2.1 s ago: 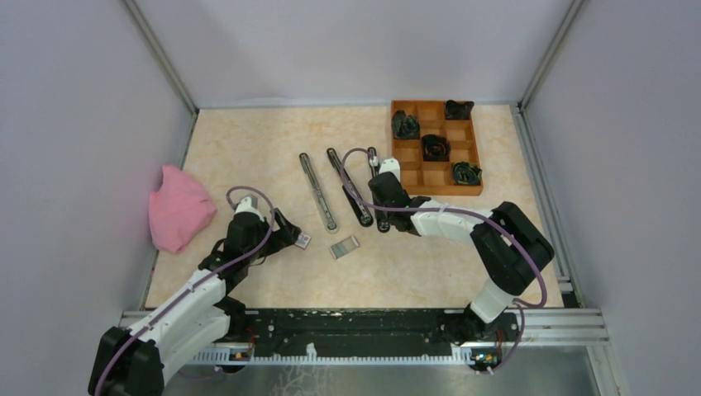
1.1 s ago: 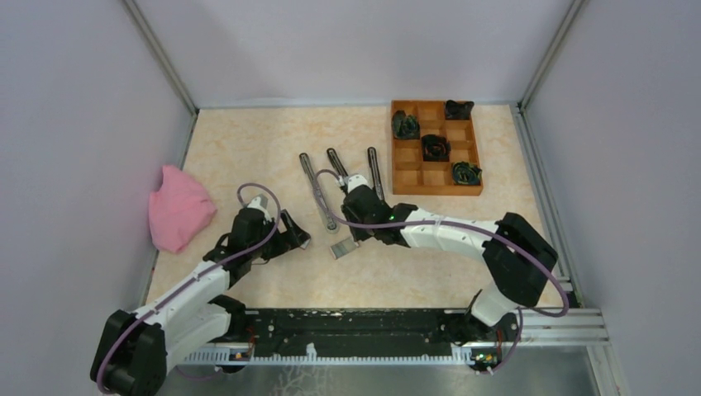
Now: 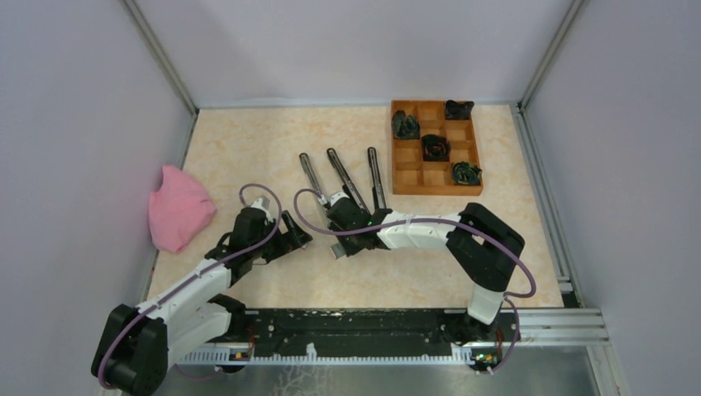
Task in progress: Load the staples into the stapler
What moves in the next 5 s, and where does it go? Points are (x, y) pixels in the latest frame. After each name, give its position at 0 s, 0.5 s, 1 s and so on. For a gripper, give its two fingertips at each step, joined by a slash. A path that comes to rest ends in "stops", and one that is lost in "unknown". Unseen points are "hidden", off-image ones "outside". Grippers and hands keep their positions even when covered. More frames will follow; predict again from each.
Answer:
silver staple strip: hidden hidden hidden hidden (340, 220) (334, 214) (332, 212) (330, 212) (326, 208) (317, 191) (318, 192)
robot's left gripper: (289, 247)/(310, 237) (289, 248)/(311, 237) (291, 245)/(311, 235) (294, 231)/(313, 223) (312, 207)/(323, 208) (324, 203)/(327, 208) (327, 203)/(327, 207) (327, 204)/(327, 207) (324, 204)/(325, 205) (313, 188)/(315, 187) (315, 191)/(317, 189)
robot's right gripper: (345, 249)/(348, 247) (344, 250)/(346, 249) (347, 248)/(347, 248) (344, 234)/(345, 234) (345, 220)/(346, 220) (334, 213)/(334, 213) (330, 214)/(330, 214) (328, 214)/(328, 214) (328, 214)/(329, 213) (332, 213)/(340, 201) (330, 218)/(338, 200)

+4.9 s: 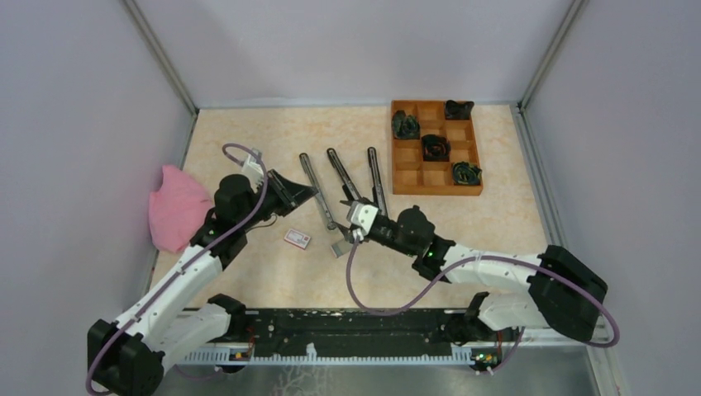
robot's left gripper: (315, 191)/(316, 189) (315, 188)/(316, 187) (316, 188)/(317, 187) (316, 189)/(317, 187) (317, 190)/(318, 188) (310, 193)/(319, 183) (293, 200)/(310, 188) (284, 206)/(308, 197) (283, 211)/(308, 202) (287, 215)/(311, 207) (288, 217)/(312, 209)
robot's right gripper: (332, 219)/(339, 202) (323, 207)/(331, 193) (320, 205)/(326, 194) (318, 201)/(323, 193) (322, 196)/(324, 194) (326, 198)/(327, 196) (346, 205)/(348, 203) (358, 198)/(360, 196) (361, 202)/(363, 200) (364, 206)/(366, 205) (364, 207)/(366, 206)

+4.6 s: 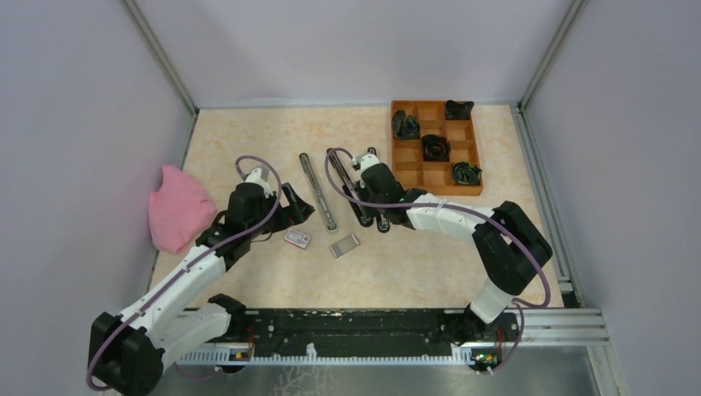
robot's left gripper: (288, 216)/(312, 208) (289, 217)/(312, 209) (289, 218)/(313, 210) (290, 219)/(314, 211) (291, 220)/(314, 212) (291, 220)/(314, 212) (292, 220)/(315, 212) (293, 220)/(315, 212) (294, 221)/(316, 213) (301, 227)/(322, 220) (306, 244)/(325, 236)
robot's right gripper: (363, 205)/(366, 204) (364, 207)/(367, 206) (364, 207)/(366, 206) (364, 205)/(366, 204) (363, 204)/(365, 204) (364, 208)/(366, 207) (362, 207)/(365, 206) (361, 207)/(366, 205) (362, 210)/(369, 207) (354, 207)/(362, 204) (343, 235)/(350, 231)

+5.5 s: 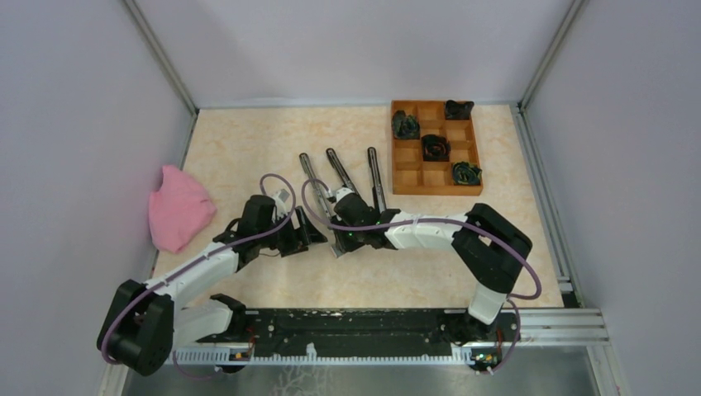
silver staple strip: (340, 249) (340, 249) (340, 249) (340, 249) hidden (335, 219) (332, 217) (329, 216) (329, 216) (327, 212) (322, 204)
robot's left gripper: (308, 247)/(326, 239) (309, 246)/(326, 238) (309, 246)/(326, 238) (309, 243)/(325, 235) (308, 231)/(322, 224) (319, 214)/(325, 214) (323, 208)/(326, 211) (325, 210)/(325, 212) (325, 210)/(325, 212) (322, 210)/(323, 210) (316, 200)/(317, 199)
robot's right gripper: (338, 246)/(342, 244) (338, 250)/(342, 248) (341, 250)/(341, 250) (343, 249)/(343, 249) (341, 237)/(342, 237) (340, 220)/(340, 220) (332, 216)/(332, 216) (328, 213)/(328, 213) (326, 214)/(326, 214) (328, 214)/(329, 213) (335, 210)/(341, 203)

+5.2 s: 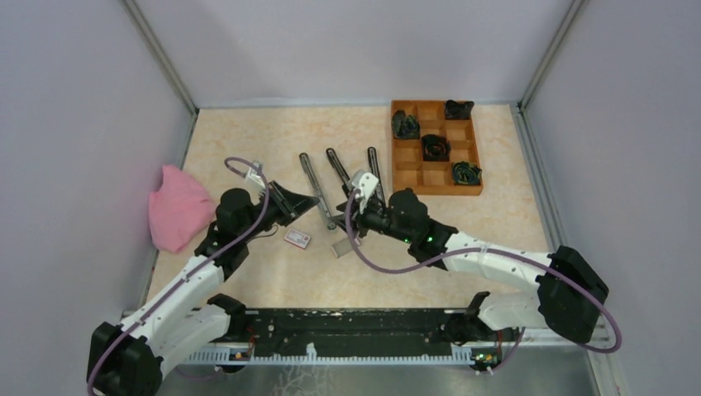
robot's left gripper: (317, 201)/(318, 200) (321, 197)/(322, 195) (320, 196)/(321, 194) (320, 198)/(321, 196) (320, 198)/(321, 196) (321, 198)/(322, 196) (318, 201)/(322, 193) (294, 199)/(307, 185) (274, 212)/(296, 197) (269, 227)/(292, 211) (272, 231)/(294, 216)
robot's right gripper: (330, 216)/(337, 207) (330, 220)/(335, 207) (325, 208)/(330, 197) (324, 211)/(327, 201) (322, 205)/(326, 197) (322, 203)/(323, 200) (323, 204)/(325, 201) (327, 210)/(329, 206) (328, 203)/(330, 200) (329, 204)/(331, 202) (327, 210)/(330, 209)

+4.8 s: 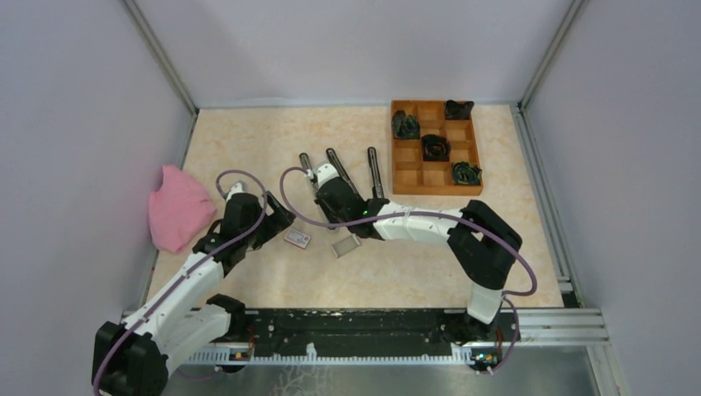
robot's left gripper: (270, 231)/(293, 215) (273, 232)/(295, 217) (274, 232)/(296, 216) (276, 232)/(297, 217) (277, 233)/(298, 218) (277, 233)/(298, 218) (277, 233)/(299, 218) (278, 232)/(299, 217) (279, 233)/(300, 217) (280, 233)/(301, 218) (283, 222)/(301, 205)

